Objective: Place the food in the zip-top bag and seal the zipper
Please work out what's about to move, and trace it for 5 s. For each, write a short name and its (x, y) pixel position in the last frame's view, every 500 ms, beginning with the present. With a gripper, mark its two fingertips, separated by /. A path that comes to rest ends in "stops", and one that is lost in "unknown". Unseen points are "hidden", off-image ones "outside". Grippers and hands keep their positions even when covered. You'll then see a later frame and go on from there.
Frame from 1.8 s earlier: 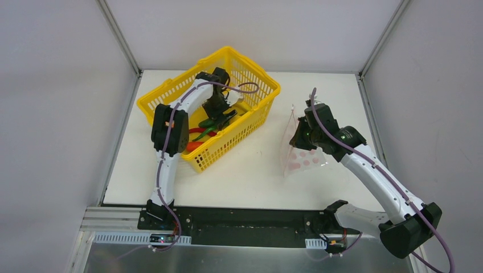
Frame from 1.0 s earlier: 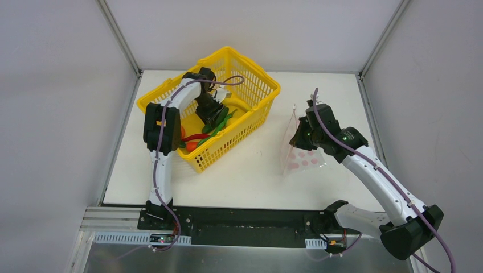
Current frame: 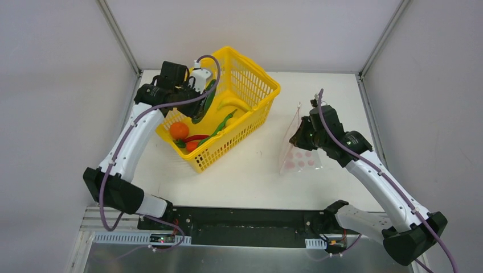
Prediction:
green cucumber: (205, 102) (250, 129) (286, 151) (279, 154) (276, 153) (272, 152) (270, 152) (272, 149) (280, 155) (309, 144) (319, 158)
clear zip-top bag with pink dots: (300, 148) (296, 147) (298, 146) (300, 146) (298, 149) (297, 152) (294, 157) (290, 159) (287, 155) (312, 133) (316, 142)
robot's left gripper: (198, 109)/(205, 113) (242, 138)/(246, 144) (279, 160)/(283, 164) (271, 162)/(276, 167) (268, 159)/(273, 164) (264, 158)/(270, 163) (264, 157)/(270, 162) (266, 151)/(276, 158) (263, 139)/(277, 151) (232, 131)/(253, 145) (202, 114)/(226, 123)
robot's right gripper: (291, 140)/(291, 140) (289, 139)/(289, 139) (290, 138)/(290, 138) (289, 138)/(289, 138) (289, 141)/(289, 141) (287, 146)/(287, 146) (279, 151)/(279, 151) (278, 148)/(278, 148) (283, 142)/(283, 142) (313, 121)/(313, 121) (308, 130)/(308, 130)

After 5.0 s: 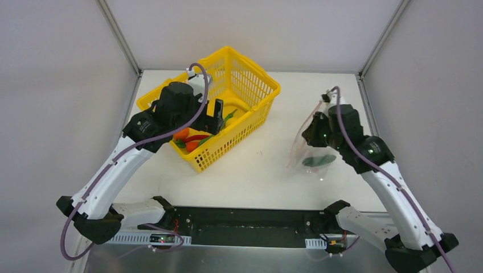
green cucumber: (318, 161) (312, 164) (310, 165) (310, 165) (310, 165) (309, 165) (309, 165) (305, 164) stops
long green chili pepper: (217, 129) (217, 129) (217, 129) (216, 128) (213, 127) (207, 120) (198, 108) (226, 129) (243, 165) (248, 167) (249, 164)
clear zip-top bag with pink dots: (314, 145) (306, 152) (305, 153) (304, 153) (304, 153) (304, 153) (303, 153) (301, 152) stops
robot's left gripper: (200, 112)/(223, 121) (200, 105)/(218, 110) (209, 122)/(224, 123) (211, 127)/(223, 129) (214, 128)/(217, 128) (210, 116)/(213, 116) (202, 105)/(205, 105) (230, 129)/(233, 131) (248, 168)/(250, 171) (253, 170)/(256, 172) (253, 165)/(256, 167)
robot's right gripper: (304, 133)/(304, 133) (291, 146)/(291, 146) (289, 149)/(289, 149) (287, 149)/(287, 149) (287, 149)/(287, 149) (288, 150)/(288, 150) (287, 148)/(287, 148) (287, 145)/(287, 145) stops

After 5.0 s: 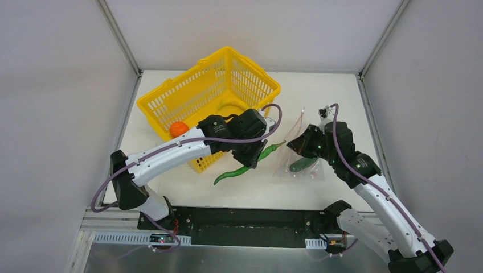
green cucumber: (303, 163) (304, 165) (303, 164) (298, 164) (296, 167) (294, 167) (295, 166) (301, 169) (306, 171) stops
long green chili pepper: (249, 164) (254, 158) (254, 156) (256, 157) (261, 157) (272, 159) (277, 159) (278, 166) (281, 158) (287, 151) (290, 152)
clear zip-top bag with pink dots: (300, 152) (300, 153) (298, 153) (293, 155) (289, 158) (286, 158) (287, 156) (290, 155) stops
robot's left gripper: (253, 164)/(256, 167) (257, 159)/(260, 161) (257, 157)/(260, 159) (259, 159)/(263, 161) (261, 156)/(264, 158) (258, 149)/(268, 156) (244, 152)/(254, 161) (255, 157)/(257, 159) (255, 158)/(256, 159) (264, 150)/(264, 150) (275, 150)/(276, 151)
robot's right gripper: (289, 144)/(289, 144) (287, 146)/(287, 146) (284, 146)/(284, 146) (279, 145)/(279, 145) (273, 148)/(273, 148) (273, 145)/(273, 145) (276, 143)/(276, 143) (276, 147)/(276, 147) (277, 147)/(277, 147) (277, 144)/(277, 144) (279, 138)/(279, 138)

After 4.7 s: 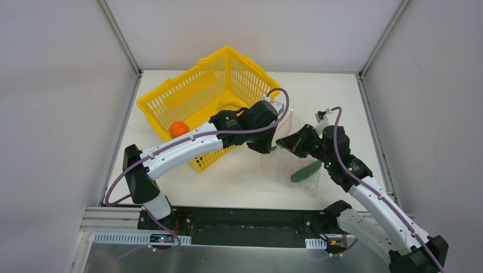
green cucumber: (306, 171) (304, 168) (302, 165) stops
robot's left gripper: (270, 150)/(271, 151) (273, 154)/(281, 158) (272, 150)/(280, 154) (239, 124)/(258, 137) (196, 107)/(215, 118) (205, 120)/(216, 132) (209, 131)/(219, 142) (210, 136)/(219, 146) (211, 134)/(218, 141) (208, 135)/(216, 142) (212, 136)/(214, 138)
robot's right gripper: (277, 141)/(277, 141) (281, 138)/(281, 138) (285, 136)/(285, 136) (287, 138)/(287, 138) stops

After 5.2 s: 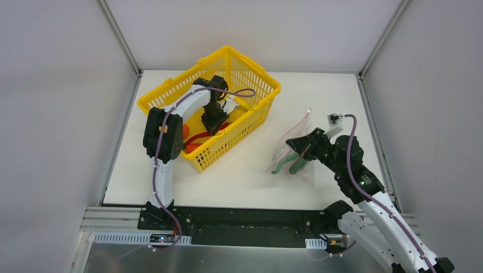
green cucumber: (301, 163) (301, 163) (301, 163) (301, 163) (301, 163) (298, 163) (291, 161) (284, 162) (279, 161) (275, 161) (275, 161)
long green chili pepper: (289, 160) (289, 160) (289, 160) (289, 160) (289, 160) (286, 159) (280, 158) (276, 162) (274, 162) stops
red chili pepper: (208, 133) (207, 123) (205, 110) (207, 106) (234, 115) (263, 125) (273, 129) (275, 128) (279, 138) (276, 154) (276, 159)
clear zip-top bag with pink dots: (293, 151) (293, 151) (293, 151) (293, 151) (292, 151) (290, 150) (286, 149) (282, 150) stops
robot's left gripper: (212, 134)/(214, 135) (211, 123)/(212, 125) (208, 109)/(210, 110) (210, 104)/(212, 106) (238, 114)/(239, 117) (271, 125)/(272, 129) (277, 128)/(278, 132) (280, 125)/(281, 128) (283, 129)/(289, 142) (274, 130)/(280, 145) (263, 137)/(266, 147)
robot's right gripper: (288, 140)/(288, 140) (288, 140)/(288, 140) (288, 140)/(288, 140) (288, 140)/(288, 140) (287, 139)/(287, 139) (285, 138)/(285, 138) (285, 136)/(285, 136) (284, 133)/(284, 133) (285, 129)/(285, 129) (286, 129)/(286, 129) (286, 134)/(286, 134)

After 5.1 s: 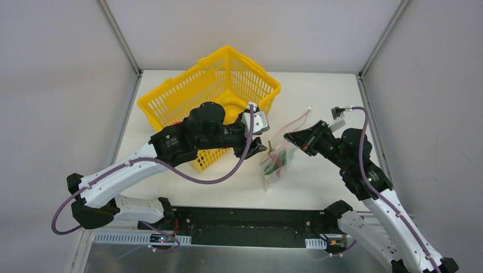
robot's left gripper: (263, 134)/(268, 148) (268, 141)/(265, 157) (267, 138)/(264, 153) (268, 144)/(265, 153) (271, 147)/(268, 155) (270, 150)/(267, 155) (267, 151)/(267, 151) (272, 143)/(269, 154) (274, 129)/(276, 146) (261, 126)/(271, 139) (271, 129)/(279, 140)

